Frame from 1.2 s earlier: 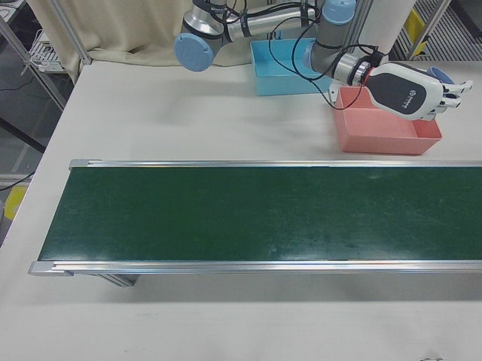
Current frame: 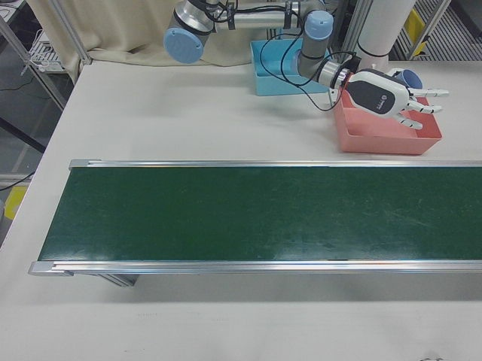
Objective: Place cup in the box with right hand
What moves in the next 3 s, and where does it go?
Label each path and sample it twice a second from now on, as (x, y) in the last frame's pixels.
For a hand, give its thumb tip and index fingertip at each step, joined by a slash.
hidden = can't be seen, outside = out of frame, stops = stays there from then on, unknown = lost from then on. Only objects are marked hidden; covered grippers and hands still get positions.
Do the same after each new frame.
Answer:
blue cup: (403, 83) (398, 102) (393, 120) hidden hidden hidden (383, 108)
robot hand: (403, 70)/(448, 92) (406, 63)/(448, 92) (409, 57)/(449, 92) (415, 80)/(454, 100) (377, 116)/(398, 135) (297, 154)/(283, 190) (252, 174)/(219, 220)

